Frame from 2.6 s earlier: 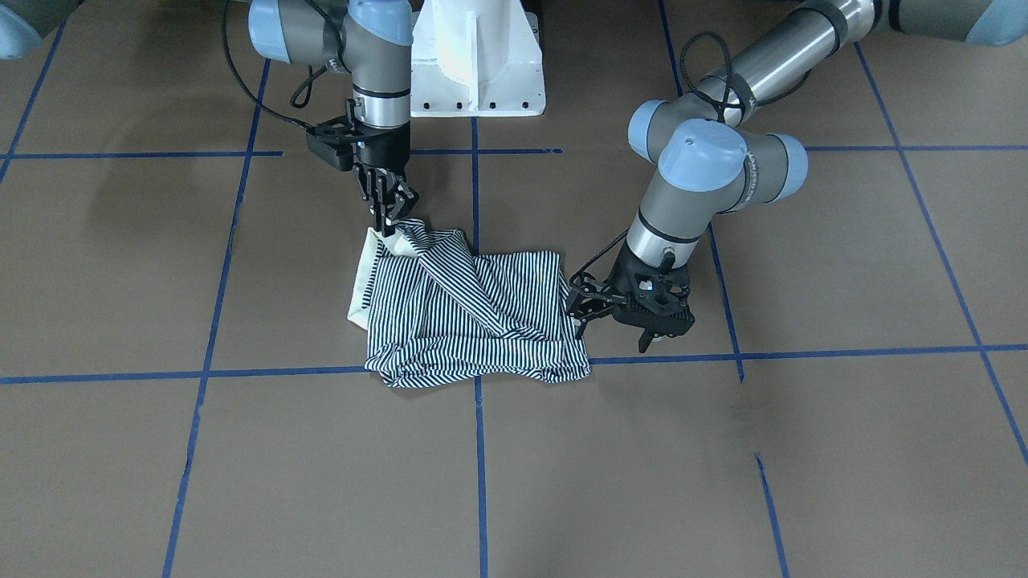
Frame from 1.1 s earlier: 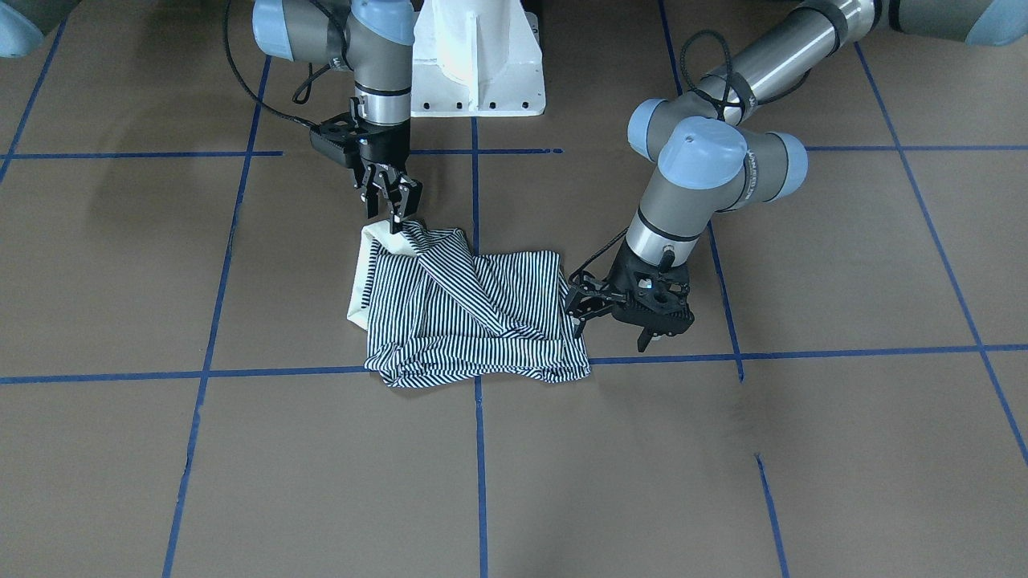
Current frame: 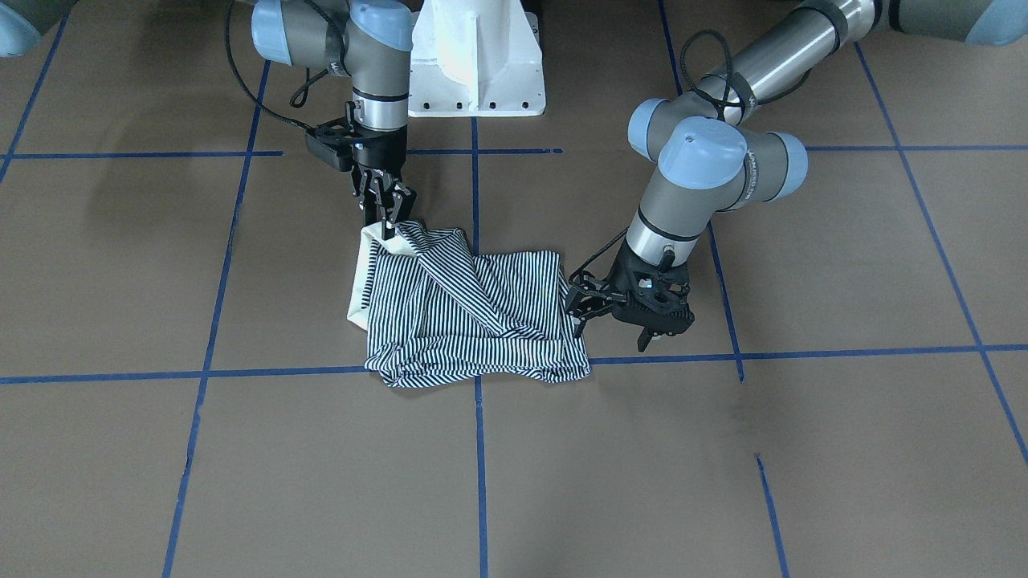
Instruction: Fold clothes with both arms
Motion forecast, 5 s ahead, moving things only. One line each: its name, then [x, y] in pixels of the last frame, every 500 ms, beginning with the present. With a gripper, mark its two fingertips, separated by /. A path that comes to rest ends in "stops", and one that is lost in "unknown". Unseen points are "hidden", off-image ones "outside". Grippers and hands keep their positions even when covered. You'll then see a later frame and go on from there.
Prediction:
striped garment: [463, 311] [463, 312] [462, 314] [459, 317] [455, 324] [451, 331] stops
robot's left gripper: [637, 348]/[578, 335] [637, 348]/[578, 335] [636, 348]/[577, 335] [636, 348]/[577, 335] [635, 348]/[577, 334] [632, 345]/[574, 332] [629, 344]/[571, 330] [624, 341]/[566, 327] [614, 331]/[557, 317] [608, 326]/[548, 309] [596, 319]/[536, 302]
robot's right gripper: [388, 238]/[372, 226] [380, 239]/[377, 236] [375, 250]/[373, 248] [366, 298]/[364, 296] [353, 366]/[351, 364] [345, 386]/[337, 375] [348, 403]/[307, 365] [358, 354]/[304, 319] [405, 271]/[351, 250] [422, 257]/[380, 242] [401, 286]/[362, 277]

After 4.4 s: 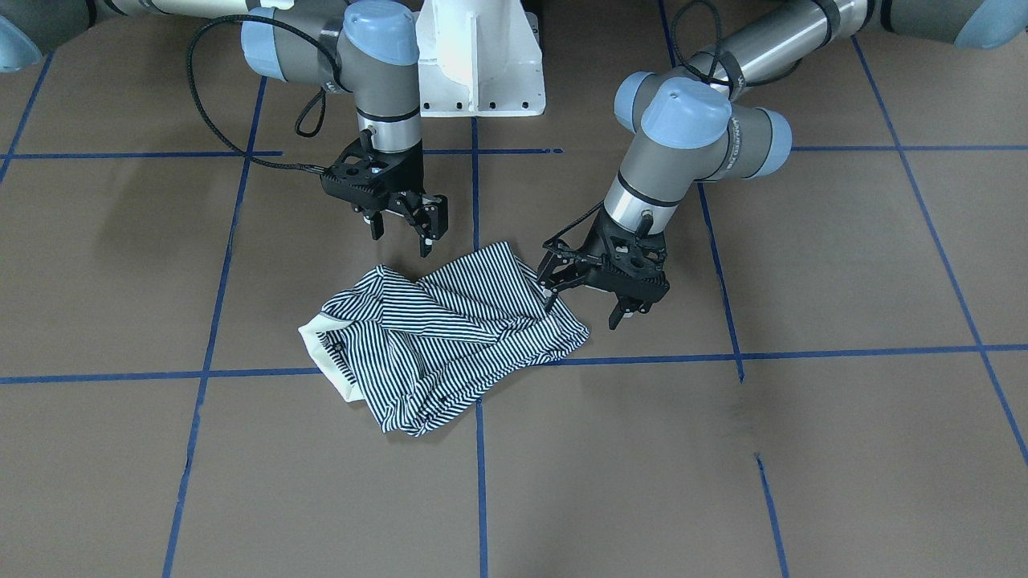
robot's left gripper: [608, 326]/[549, 309] [598, 320]/[537, 302] [595, 319]/[535, 302] [595, 319]/[535, 302] [597, 319]/[536, 303] [601, 319]/[541, 304] [602, 318]/[542, 304] [600, 316]/[541, 301] [626, 300]/[565, 284] [762, 270]/[688, 250] [925, 258]/[845, 239]
robot's right gripper: [425, 254]/[381, 238] [402, 284]/[362, 273] [405, 288]/[372, 284] [384, 289]/[384, 289] [396, 318]/[396, 318] [432, 398]/[432, 398] [450, 431]/[448, 431] [476, 446]/[431, 435] [405, 444]/[329, 430] [144, 420]/[47, 431] outside

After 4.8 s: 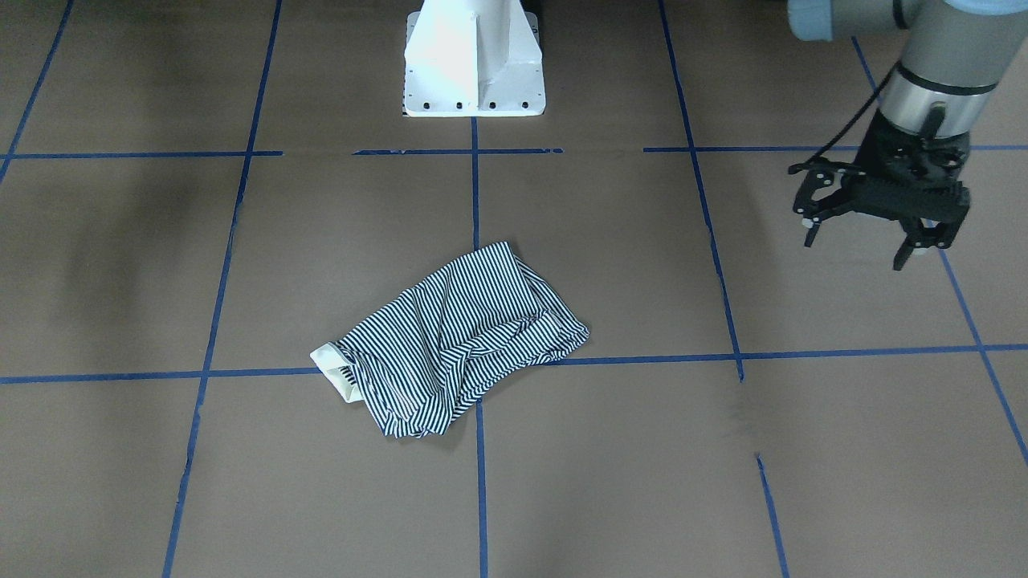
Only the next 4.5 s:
robot's left gripper: [892, 265]/[811, 244] [980, 242]/[902, 230] outside/[1007, 193] outside outside outside outside stops

